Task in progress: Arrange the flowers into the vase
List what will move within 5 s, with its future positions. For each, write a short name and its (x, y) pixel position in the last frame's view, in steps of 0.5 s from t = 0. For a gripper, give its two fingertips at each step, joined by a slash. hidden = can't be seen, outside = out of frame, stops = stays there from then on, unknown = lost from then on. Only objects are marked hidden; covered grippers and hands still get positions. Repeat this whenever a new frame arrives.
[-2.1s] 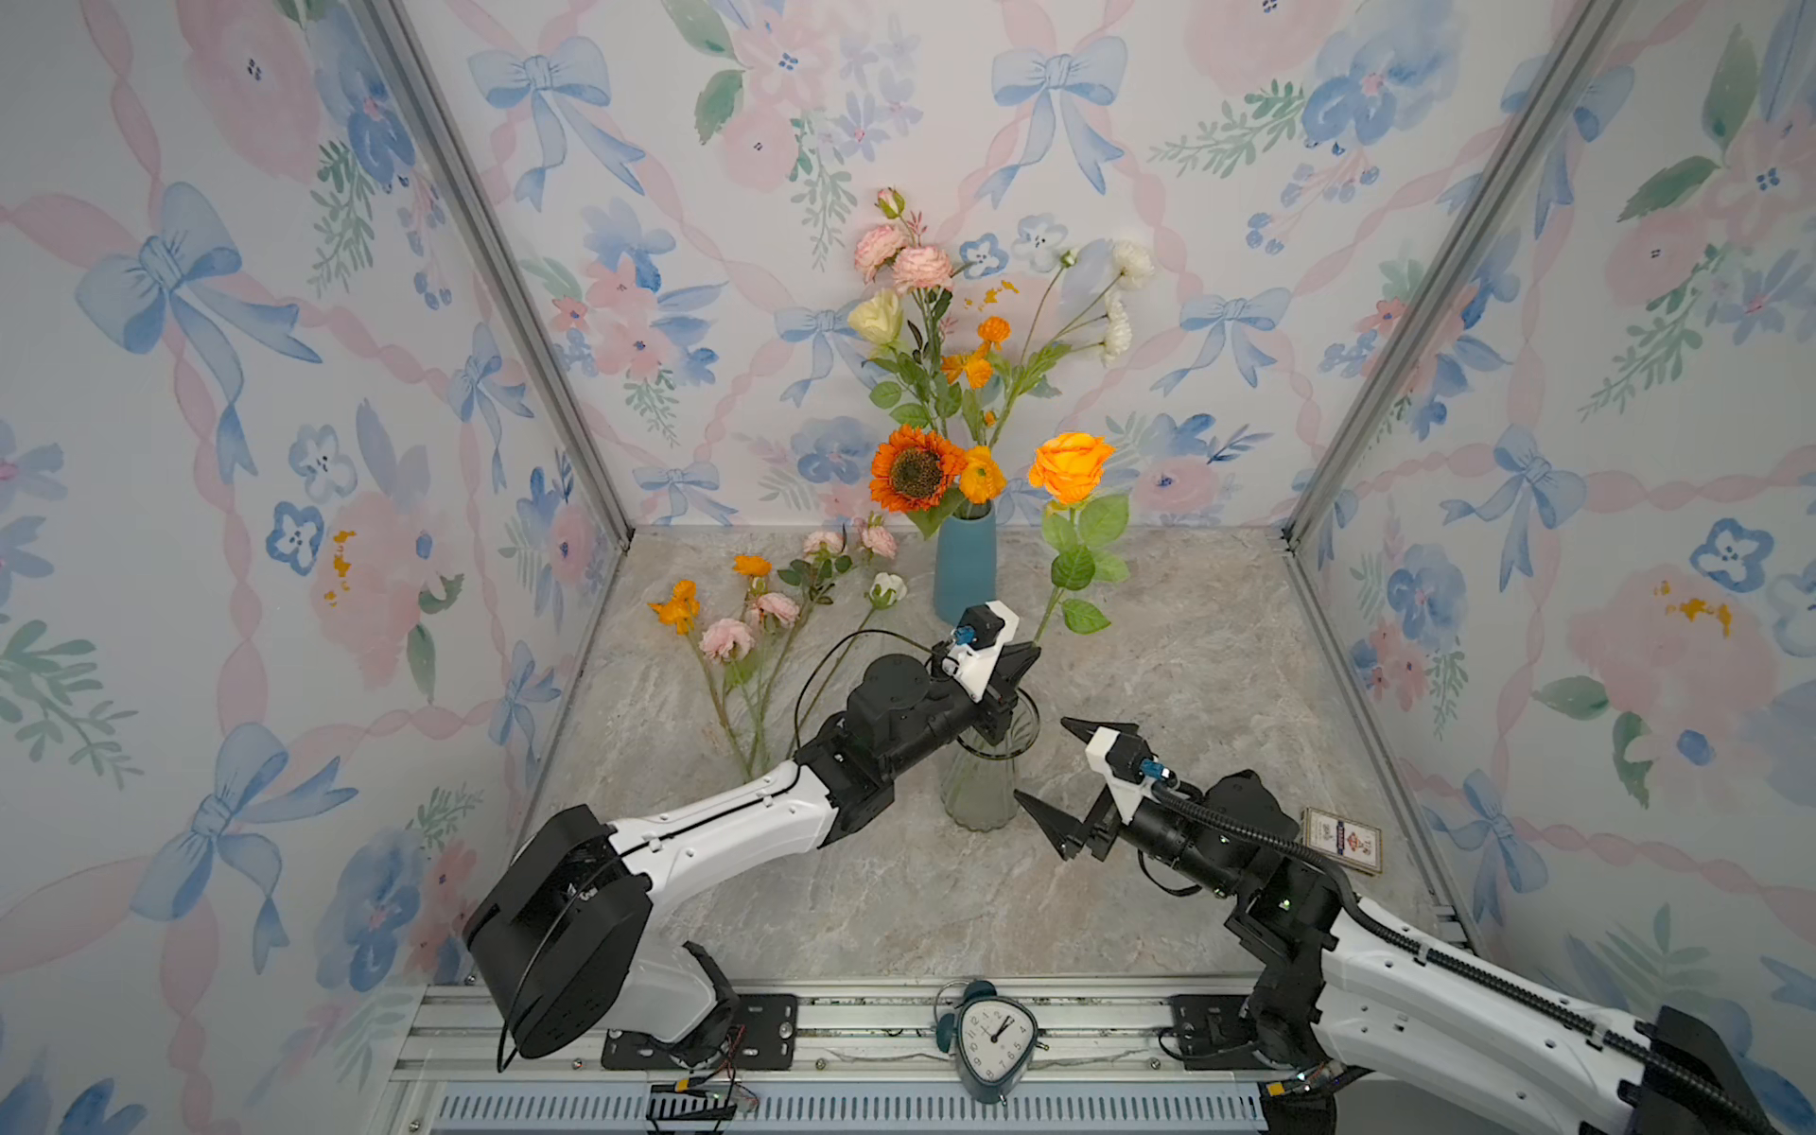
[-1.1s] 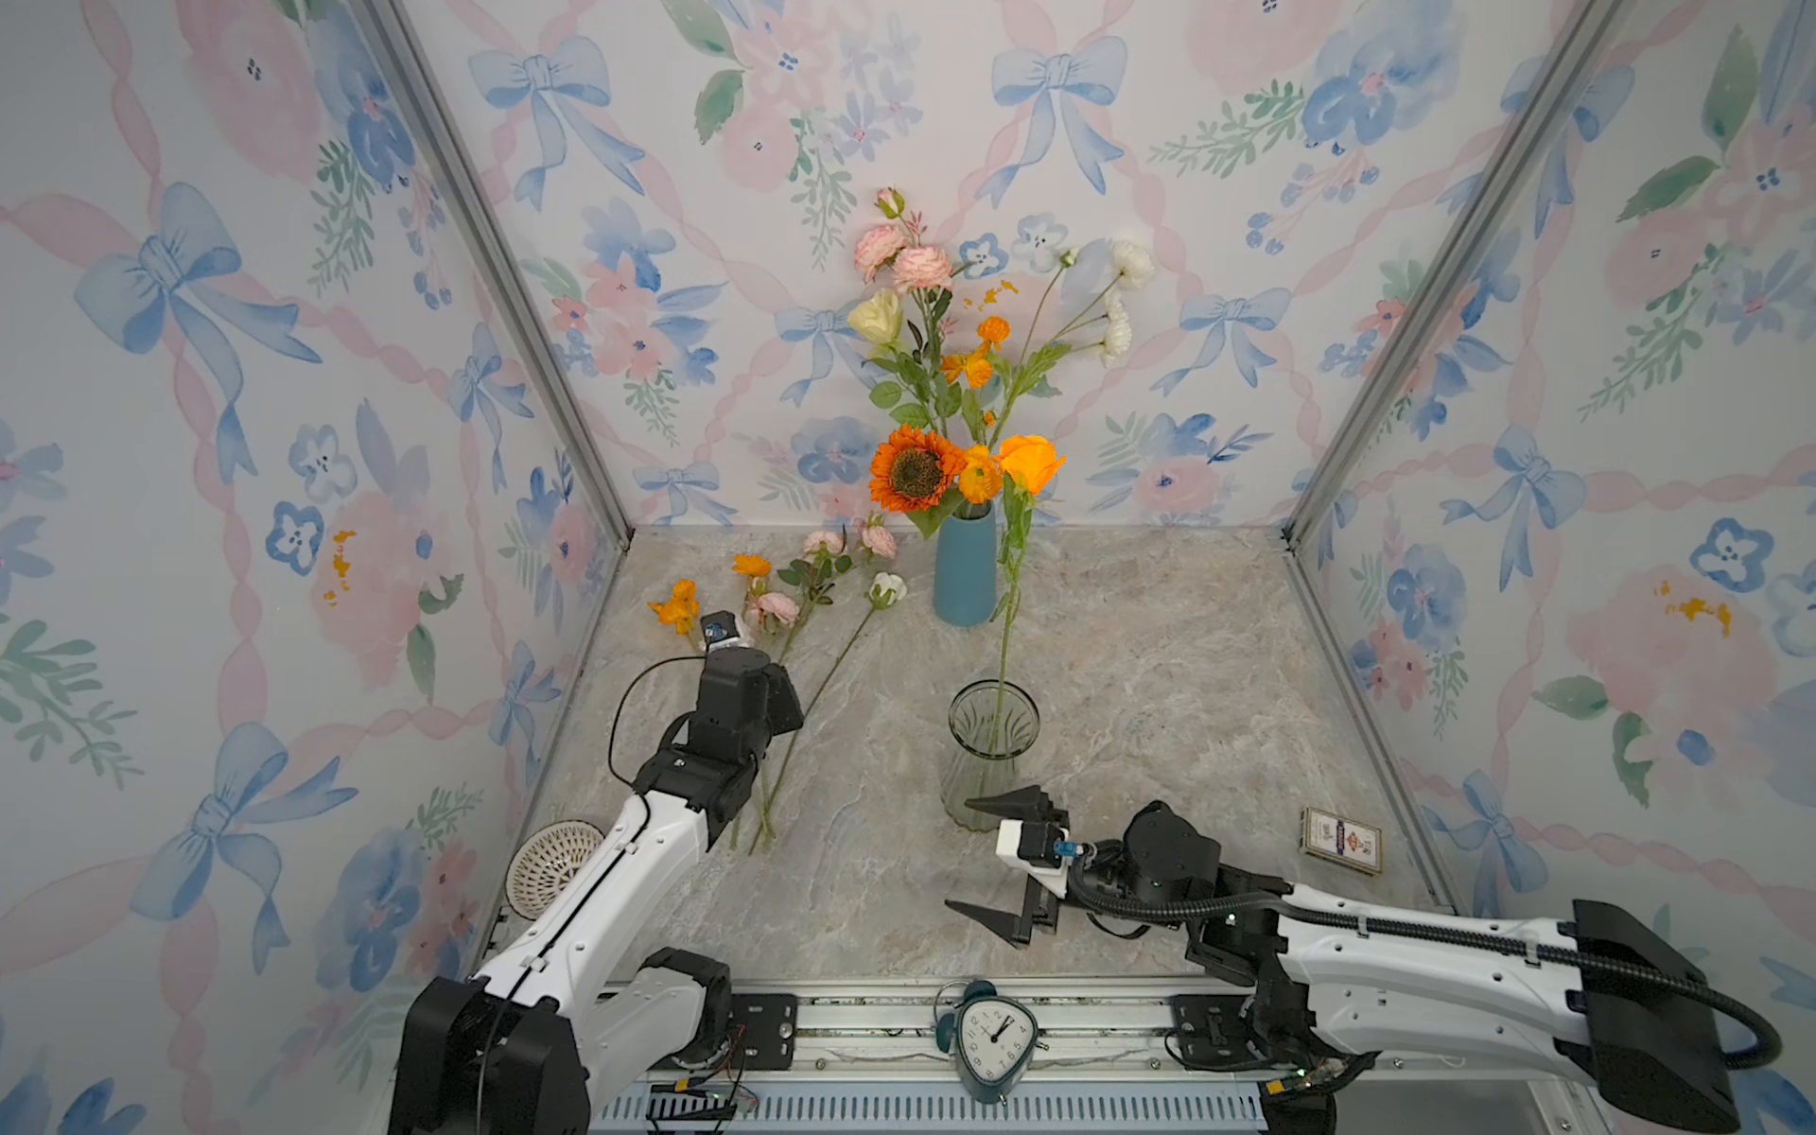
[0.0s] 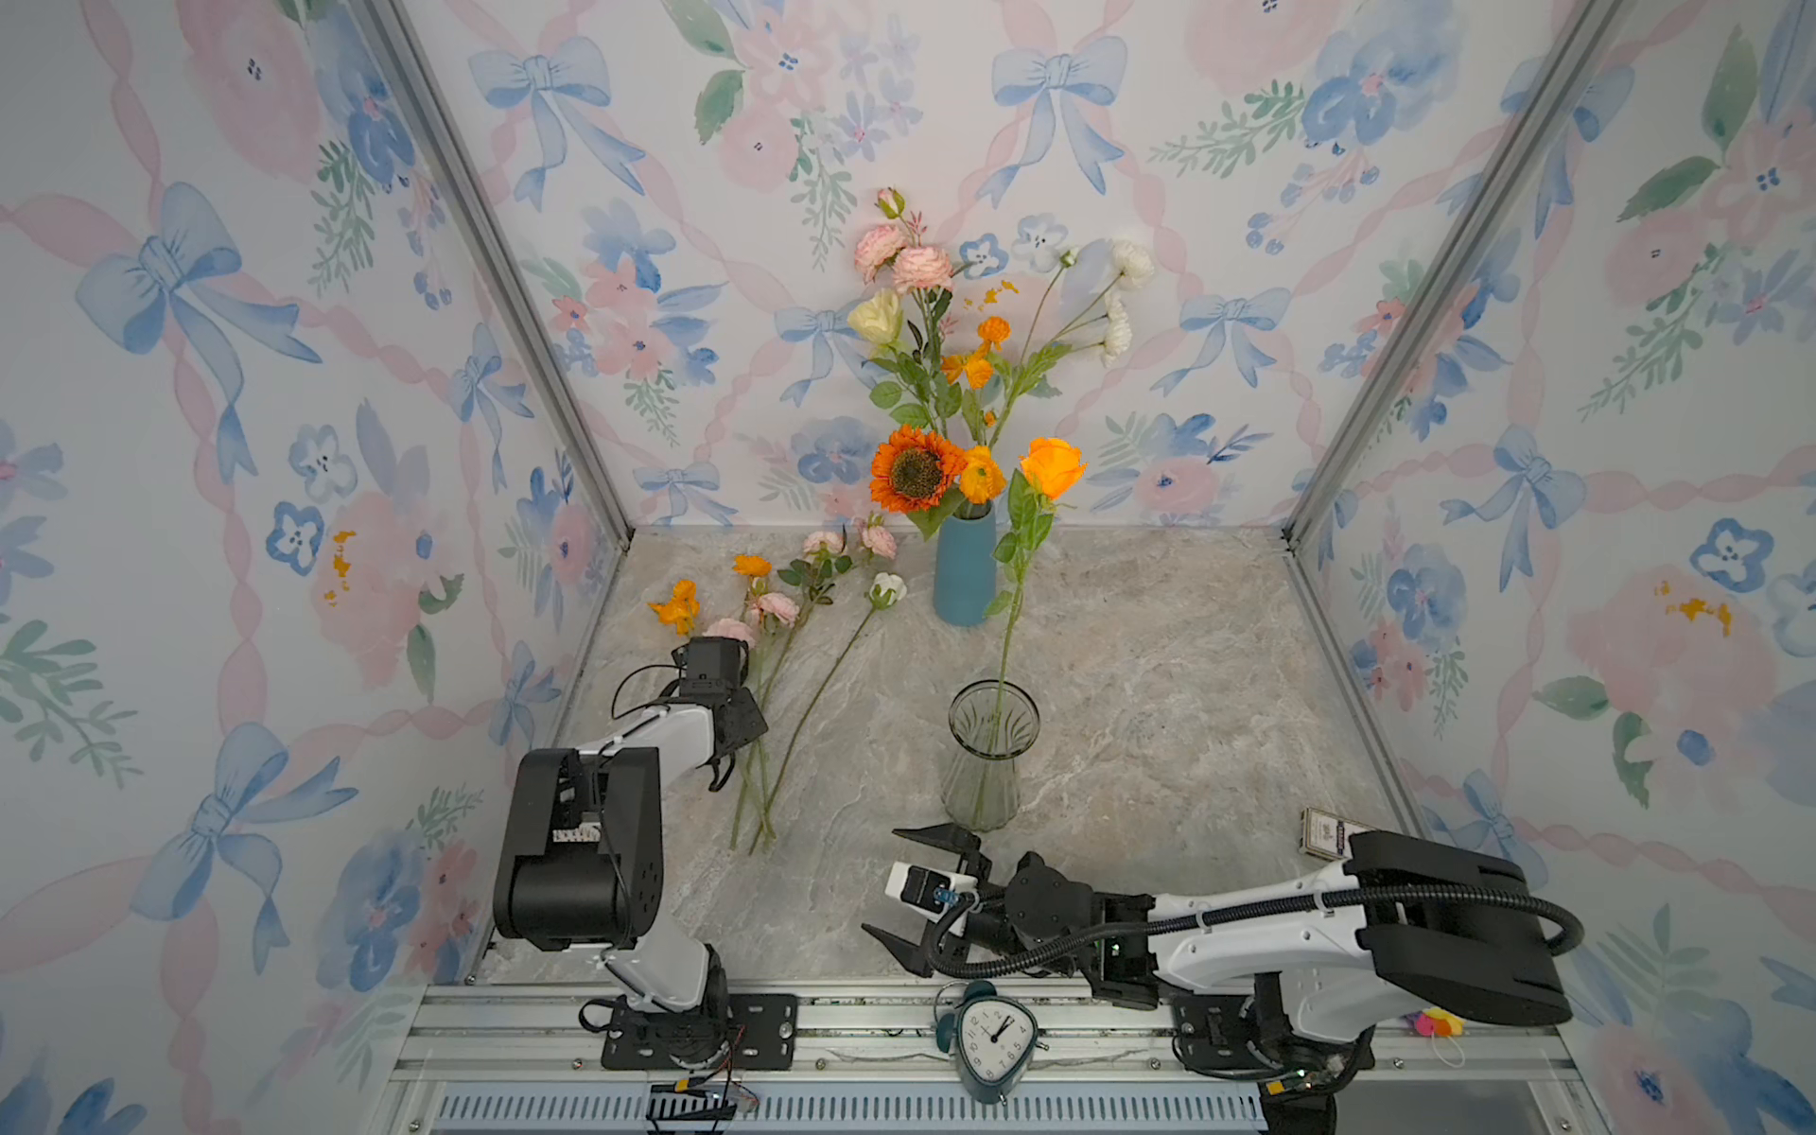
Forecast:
orange poppy spray: (718, 675) (721, 672) (704, 663) (680, 632) (675, 582) (675, 440) (1002, 440) (1056, 503) (1110, 566) (1098, 613) (1119, 731)
pink peony spray: (749, 681) (749, 678) (747, 671) (737, 667) (735, 667) (735, 672) (701, 681) (697, 689) stops
robot's left gripper: (721, 734)/(737, 725) (725, 725)/(728, 723) (715, 719)/(718, 718) (695, 691)/(698, 690) (698, 649)/(701, 648) (731, 574)/(734, 574) (951, 579)/(954, 581) (1037, 593)/(1040, 597) (1044, 649)/(1046, 652) (1027, 686)/(1031, 692) (1018, 683)/(1028, 698)
robot's right gripper: (866, 923)/(896, 833) (870, 908)/(902, 820) (874, 900)/(907, 813) (891, 872)/(929, 790) (896, 875)/(933, 792) (936, 843)/(980, 764) (1016, 770)/(1078, 715) (1003, 787)/(1059, 728) stops

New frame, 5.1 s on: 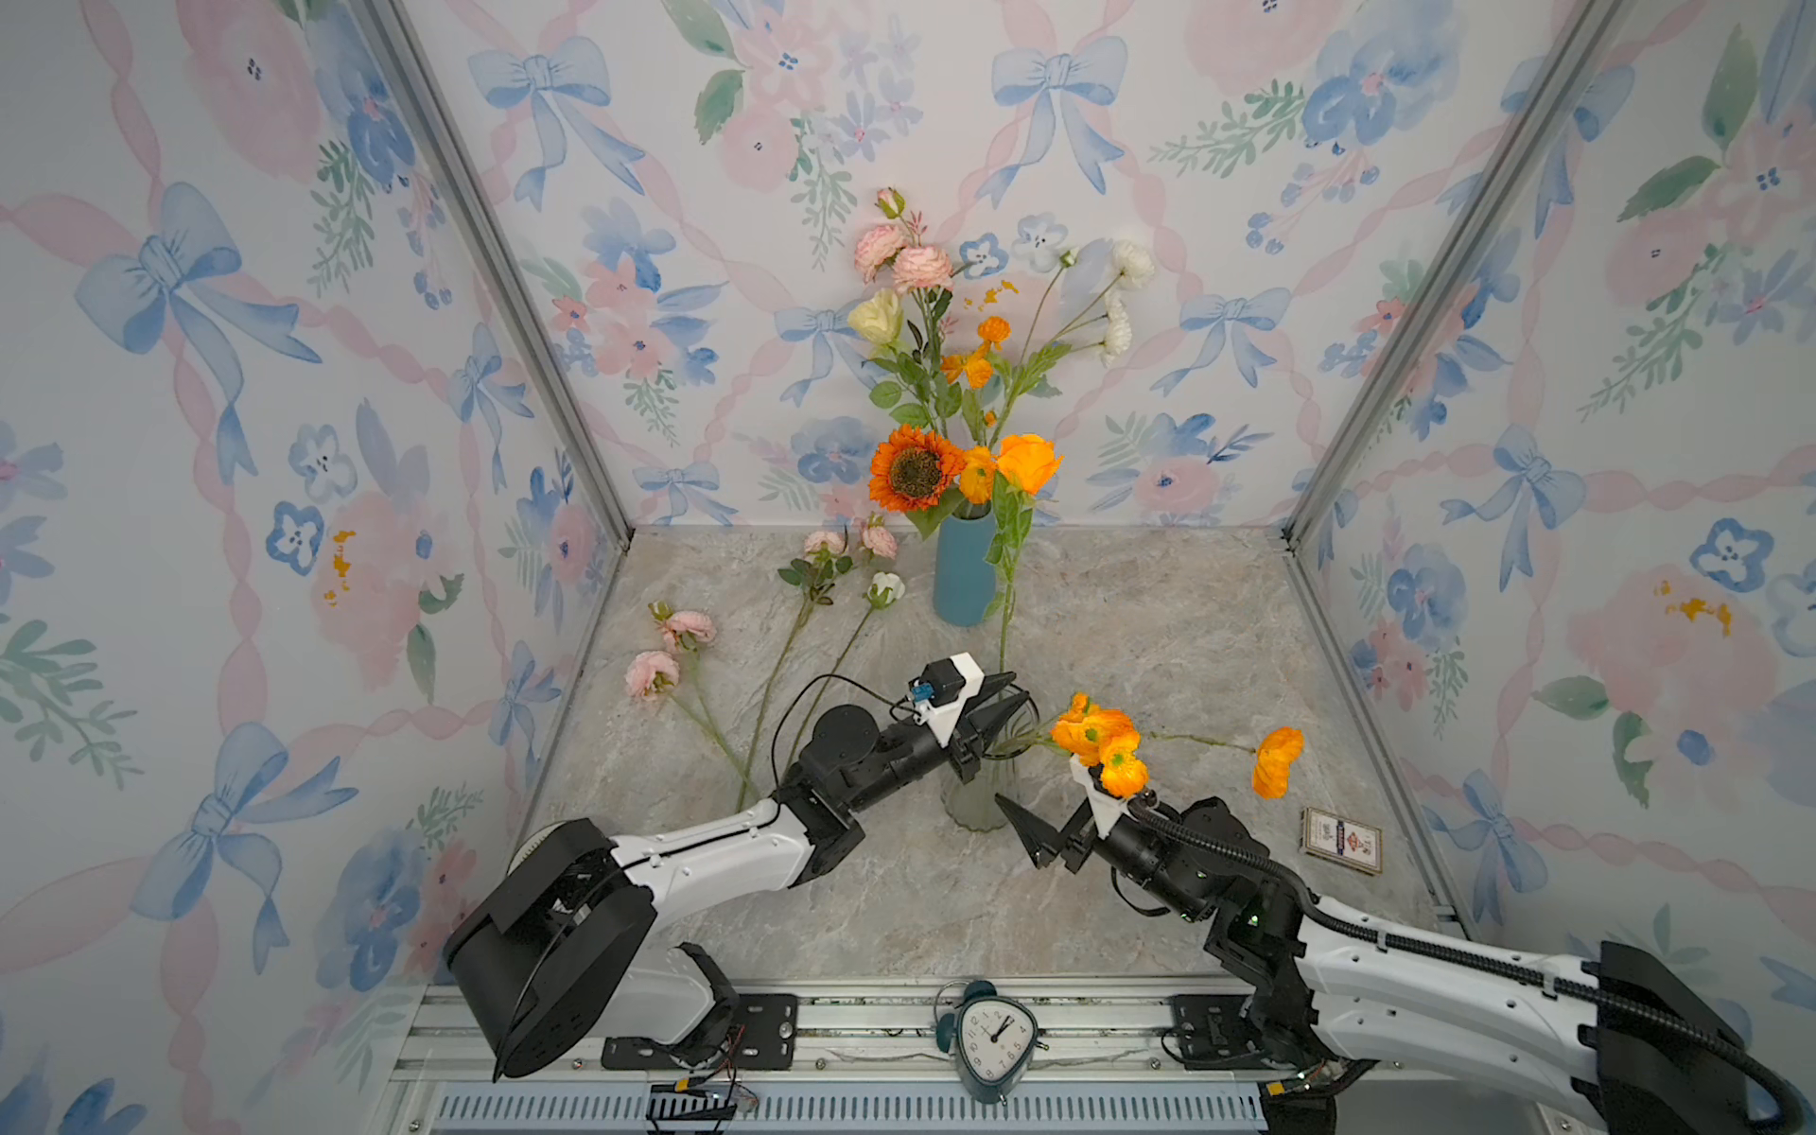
pink peony spray: (692, 698) (692, 698) (692, 698) (692, 698) (694, 697) (687, 680) (655, 619) (694, 532) (844, 488) (960, 540) (985, 575)
robot's left gripper: (1014, 677)/(1027, 696) (858, 609)/(891, 613) (726, 736)/(754, 719) (722, 764)/(749, 745) (718, 756)/(737, 743) (713, 742)/(716, 741) (687, 678)/(690, 676) (724, 599)/(728, 598) (905, 604)/(908, 605) (984, 632)/(987, 635) (1000, 655)/(1003, 657)
robot's right gripper: (997, 795)/(1051, 733) (998, 796)/(1050, 735) (1000, 826)/(1042, 765) (991, 889)/(1018, 813) (986, 919)/(1005, 833) (987, 912)/(1008, 827) (997, 884)/(1023, 805) (998, 882)/(1026, 804) (997, 879)/(1026, 802) (1001, 864)/(1034, 791) (1002, 862)/(1035, 789)

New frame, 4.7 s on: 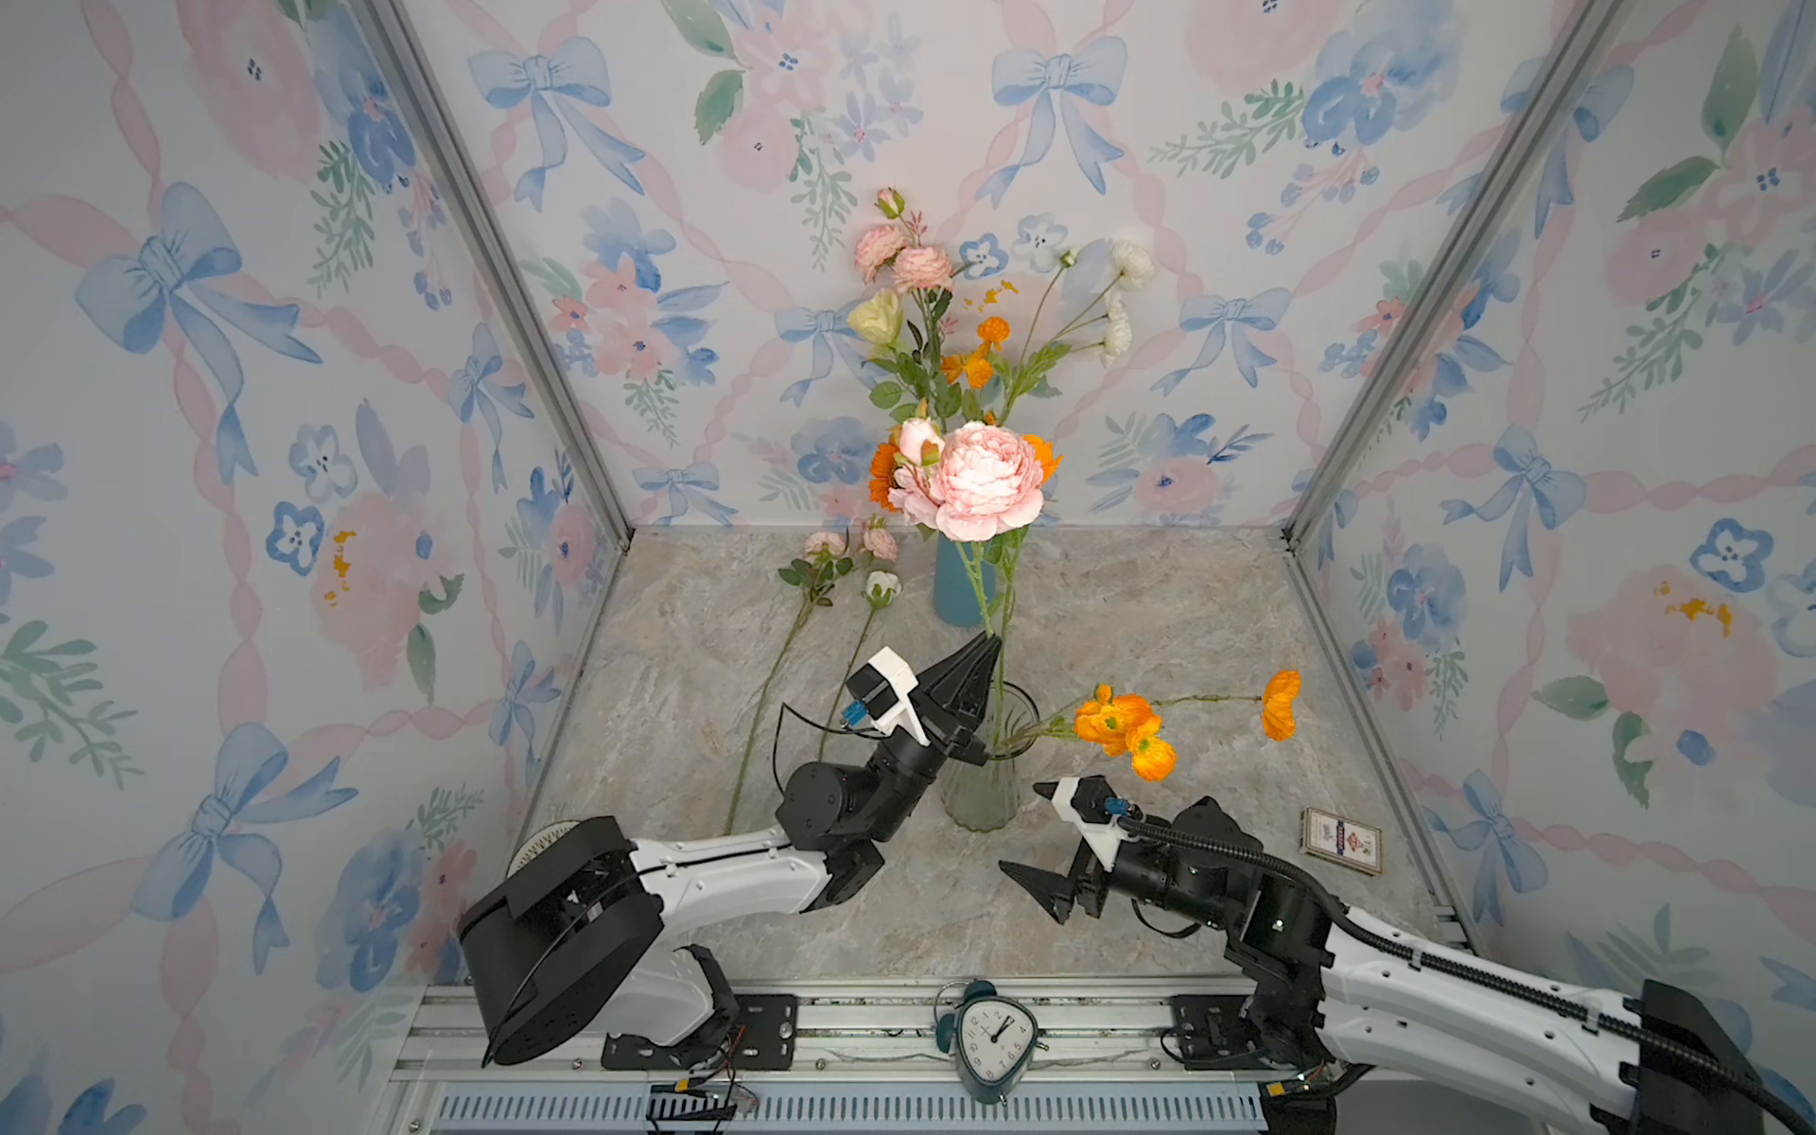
pink peony spray: (973, 553) (993, 590) (962, 604) (936, 655) (934, 672) stops
robot's left gripper: (995, 639)/(998, 641) (1001, 668)/(1004, 670) (980, 678)/(989, 682) (969, 680)/(993, 690) (937, 668)/(1001, 687) (906, 664)/(979, 697) (828, 693)/(884, 706) (820, 689)/(856, 688) (839, 664)/(871, 665) (841, 672)/(864, 672) (848, 681)/(851, 681)

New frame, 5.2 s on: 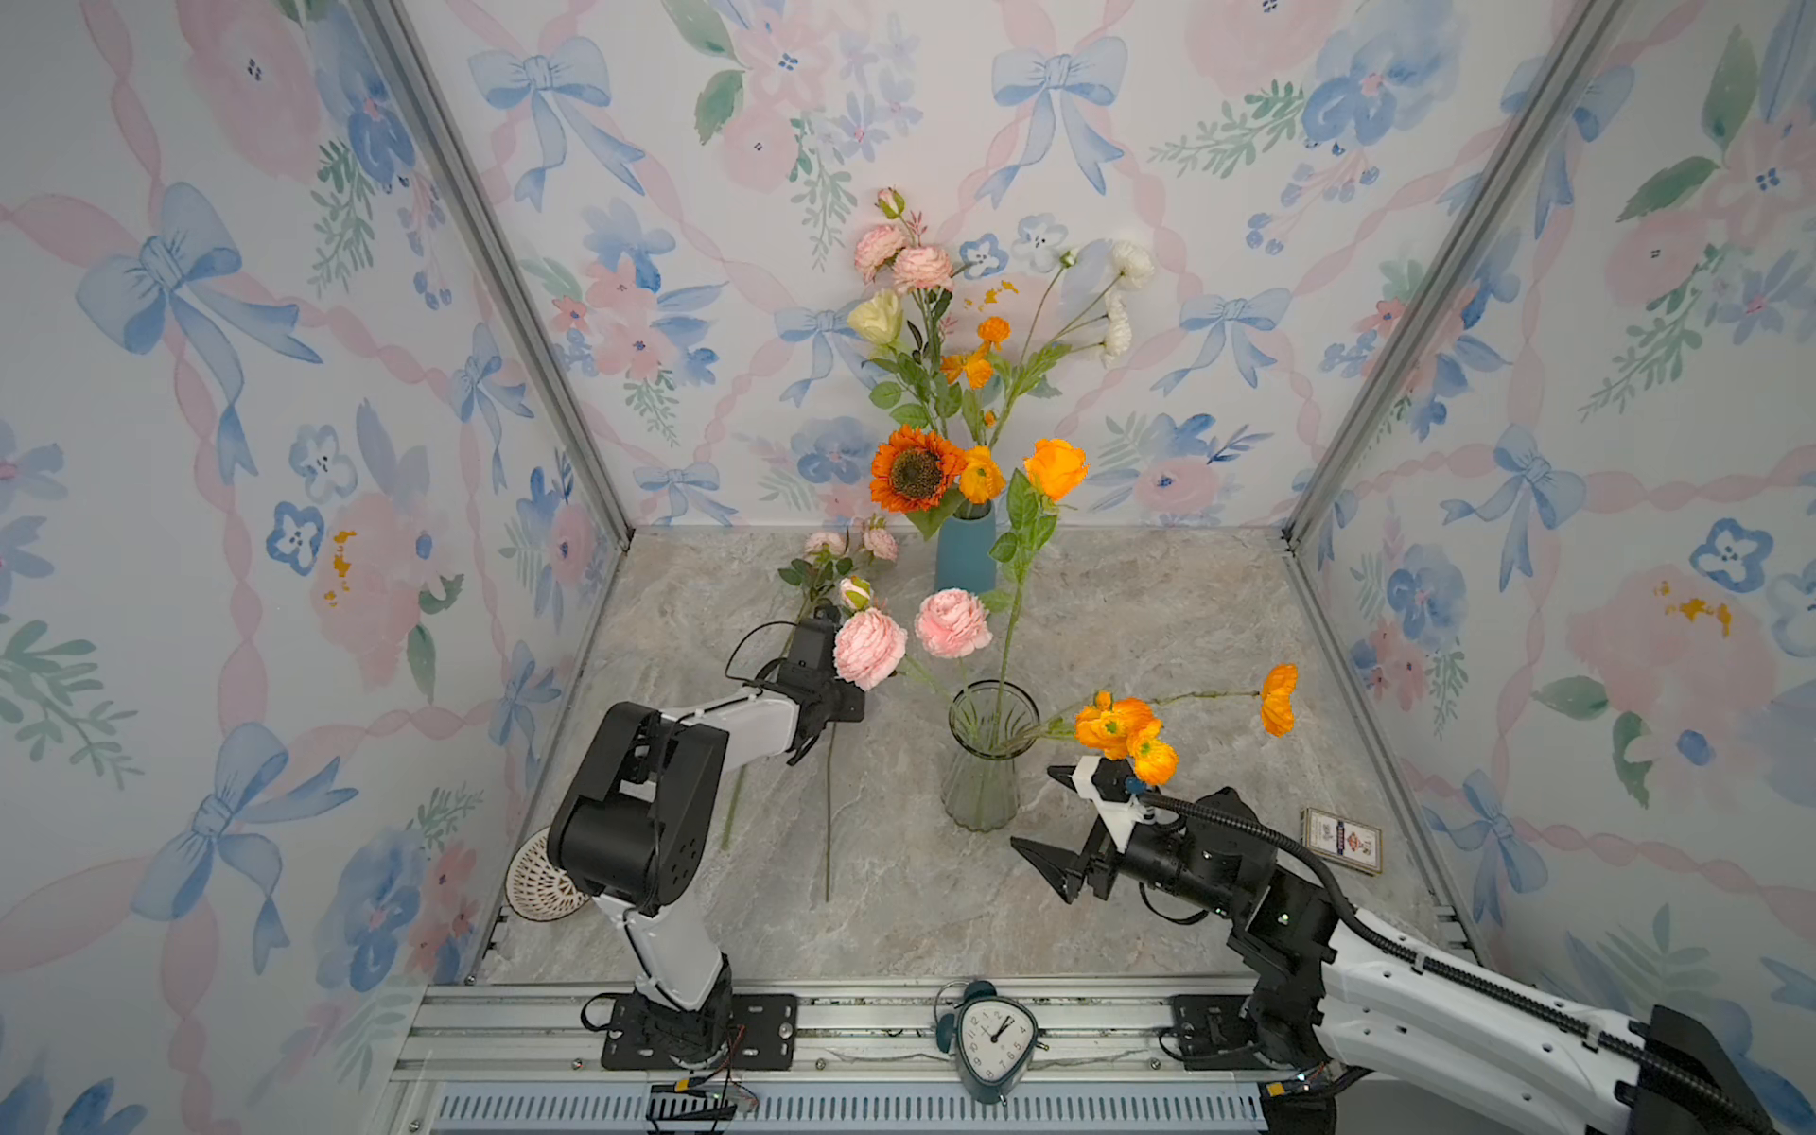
white rose: (840, 715) (790, 668) (752, 609) (857, 539) (985, 482) (1035, 552) (1016, 632) (942, 741) (945, 767) stops
robot's left gripper: (840, 688)/(843, 688) (764, 653)/(767, 652) (738, 618)/(742, 618) (868, 593)/(871, 596) (977, 534)/(981, 537) (1019, 578)/(1022, 581) (1002, 651)/(1009, 659) (991, 682)/(1004, 697) (952, 676)/(1012, 747) (915, 698)/(974, 773) (801, 701)/(874, 726)
robot's right gripper: (1013, 840)/(1049, 772) (1016, 839)/(1052, 771) (1007, 883)/(1033, 800) (1001, 883)/(1029, 802) (1002, 873)/(1031, 794) stops

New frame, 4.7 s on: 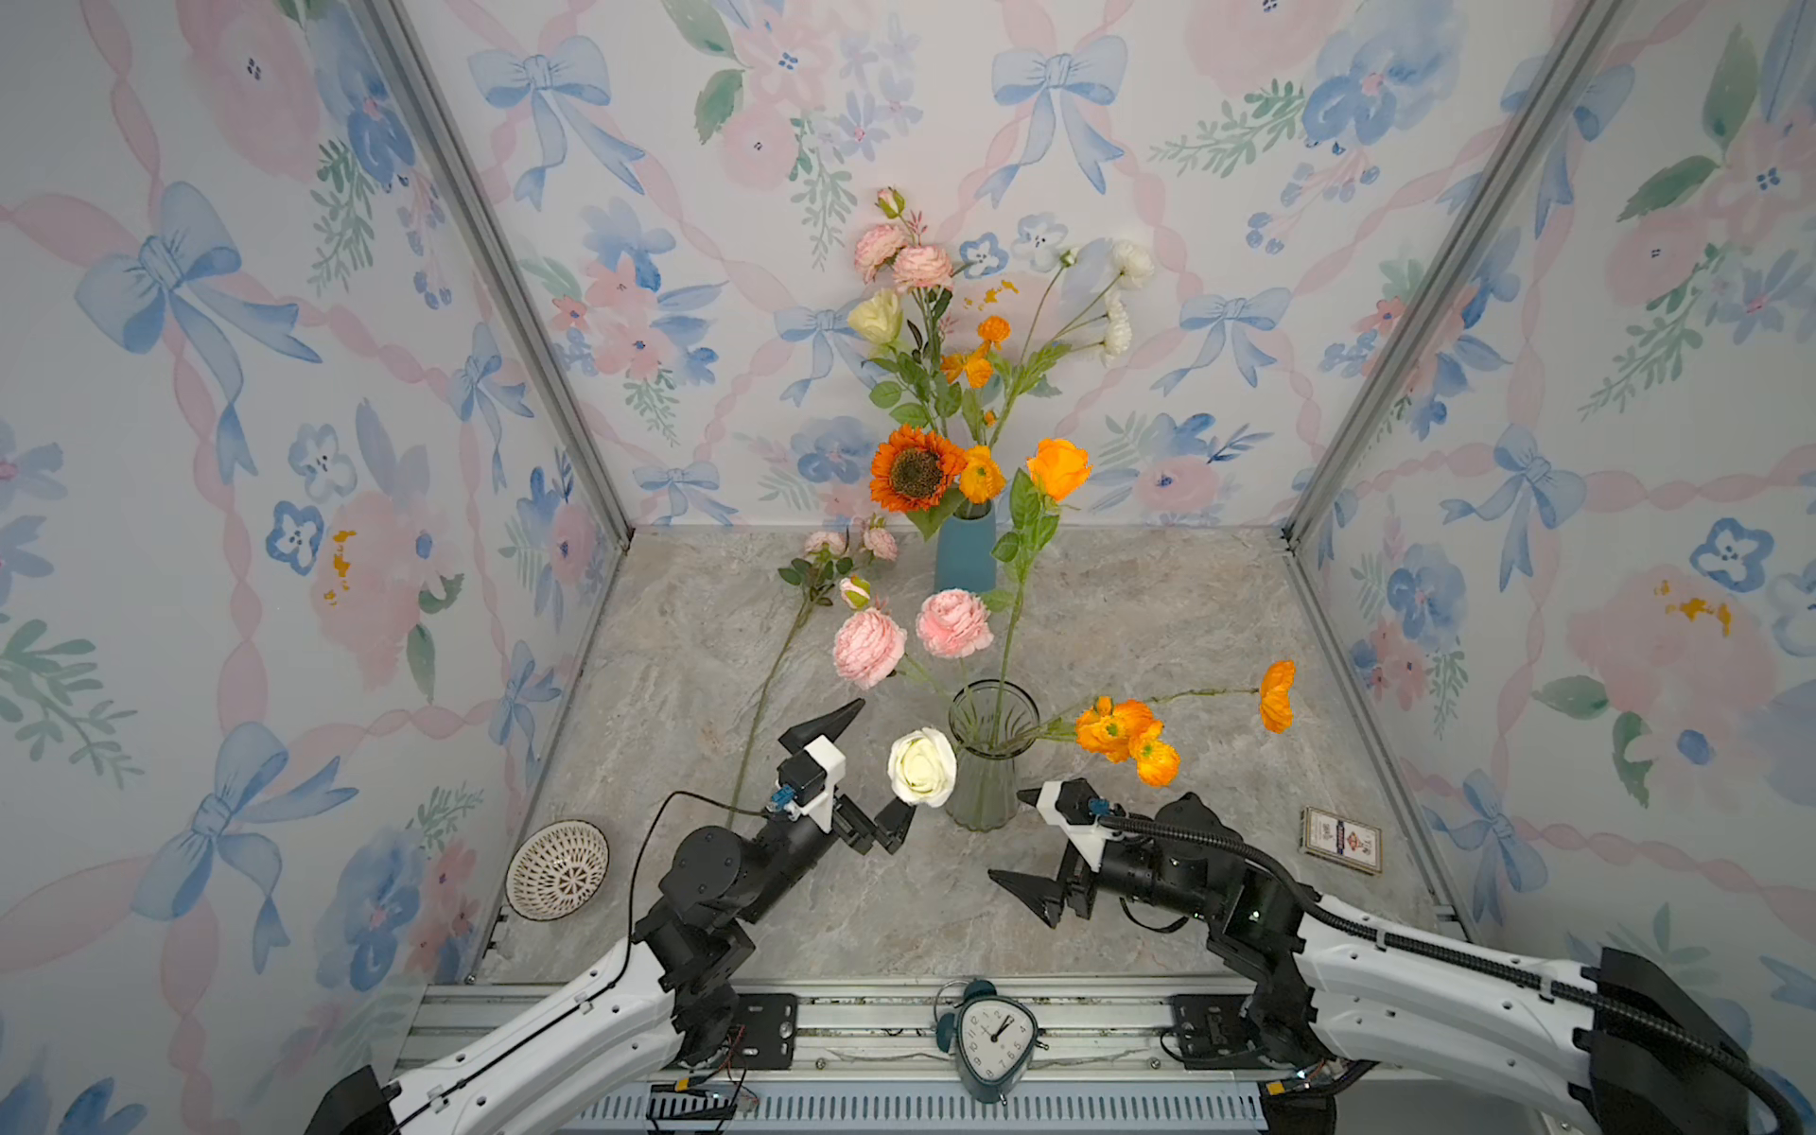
leafy pink rose spray: (809, 647) (809, 647) (809, 647) (809, 647) (805, 646) (776, 619) (785, 514) (867, 396) (1051, 435) (1167, 464) (1189, 506)
robot's left gripper: (864, 703)/(931, 767) (770, 693)/(823, 695) (761, 657)/(792, 655) (761, 663)/(785, 664) (775, 664)/(779, 664) (759, 653)/(761, 653) (734, 595)/(738, 595) (828, 572)/(832, 575) (931, 580)/(934, 584) (1011, 565)/(1014, 569) (1056, 572)/(1059, 576)
robot's right gripper: (991, 872)/(1019, 797) (996, 863)/(1026, 789) (997, 863)/(1027, 789) (997, 860)/(1029, 786) (998, 860)/(1029, 787) (999, 859)/(1030, 786) (1006, 852)/(1039, 782) (1017, 858)/(1049, 783) (1016, 860)/(1046, 785) (1028, 849)/(1061, 774) (1032, 843)/(1066, 772)

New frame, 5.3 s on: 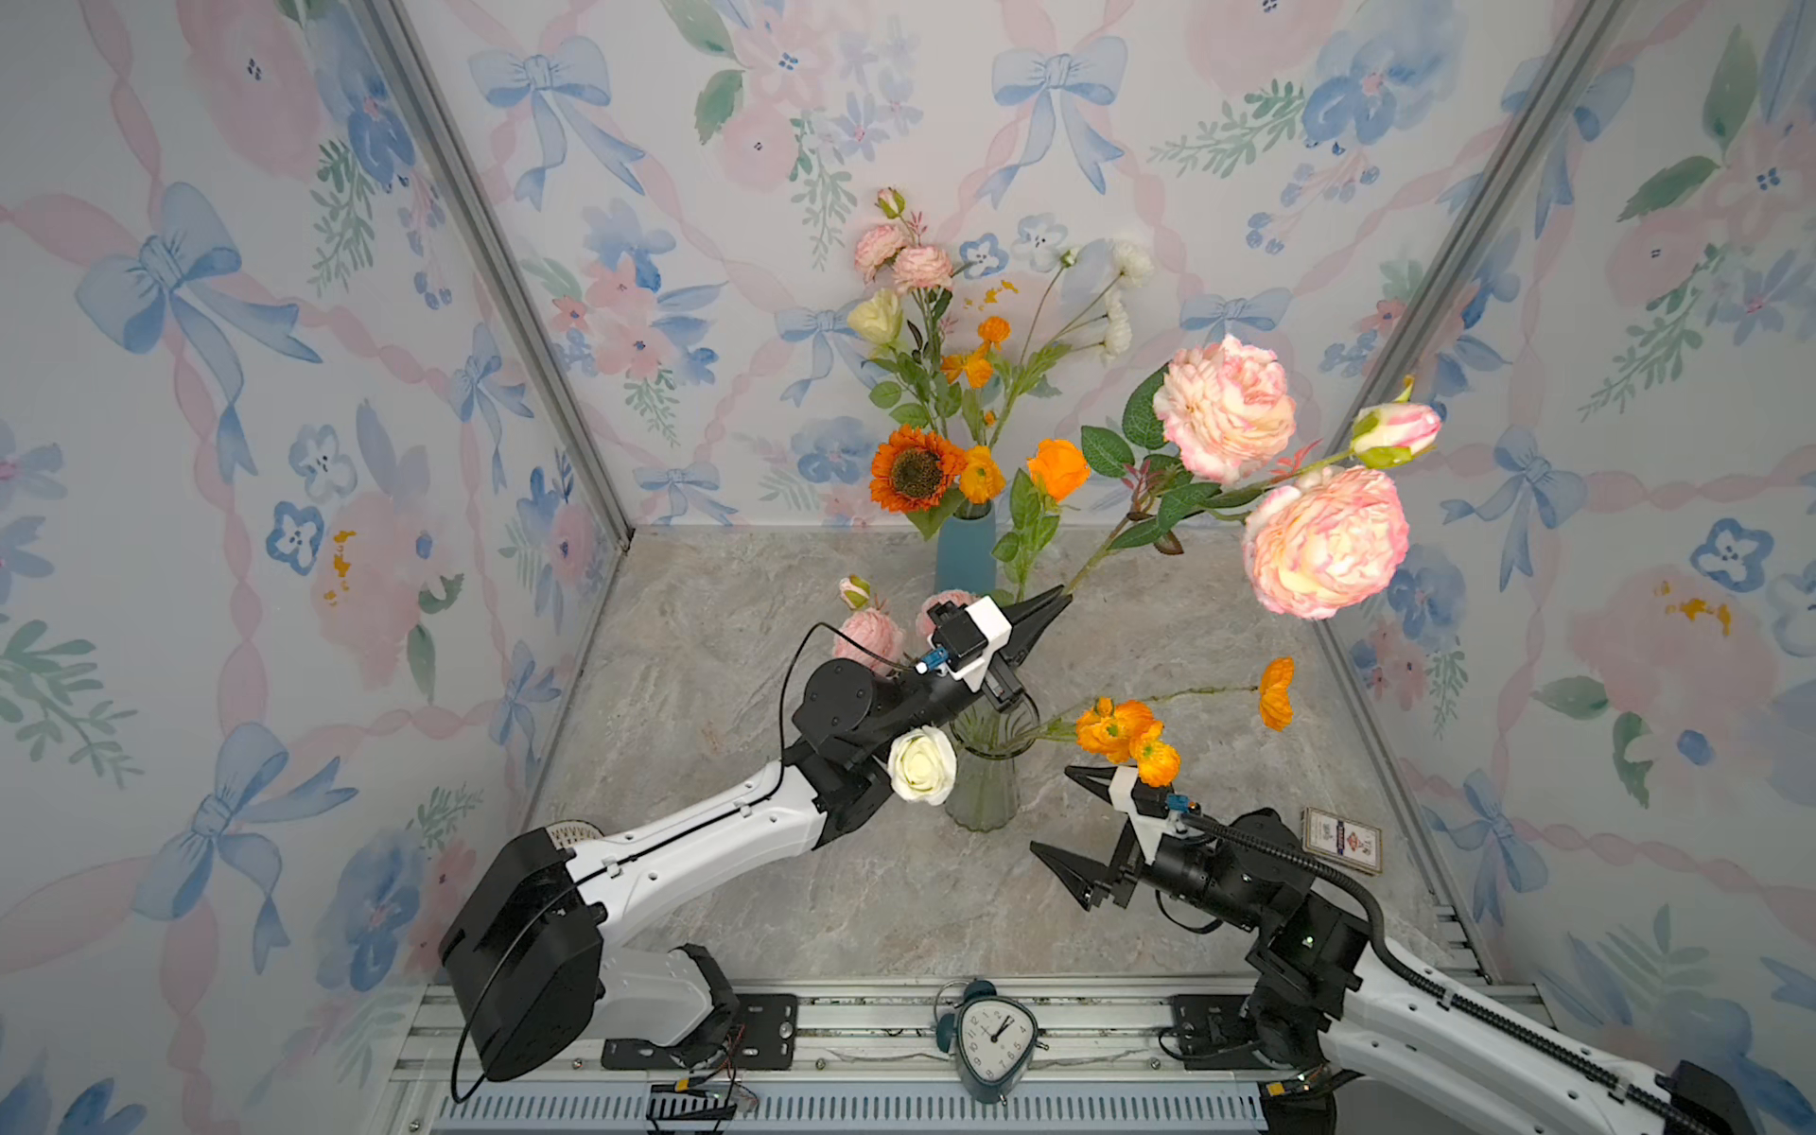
orange poppy spray: (1129, 738) (1129, 738) (1127, 747) (1119, 762) (1110, 769) (1107, 769) (1108, 747) (1106, 711) (1098, 699) stops
white rose: (945, 775) (953, 777) (945, 775) (938, 776) (956, 777) (994, 775) (981, 774) (962, 776) (939, 771) stops
leafy pink rose spray: (1192, 531) (1177, 582) (1160, 597) (1163, 613) (1191, 641) (1190, 638) (1182, 630) (1177, 627) (1162, 614) stops
robot's left gripper: (1065, 592)/(1068, 596) (1059, 635)/(1061, 639) (1049, 646)/(1057, 659) (1030, 640)/(1046, 664) (948, 565)/(1018, 641) (774, 549)/(877, 603) (782, 667)/(862, 703) (888, 752)/(940, 808) (897, 764)/(942, 829) stops
robot's right gripper: (1032, 844)/(1066, 772) (1028, 847)/(1061, 776) (1026, 847)/(1059, 777) (1026, 847)/(1059, 777) (1026, 844)/(1060, 776) (1048, 827)/(1091, 764) (1023, 822)/(1068, 763) (981, 775)/(1030, 718) (966, 753)/(1014, 698) (966, 751)/(1002, 709) (948, 748)/(996, 693)

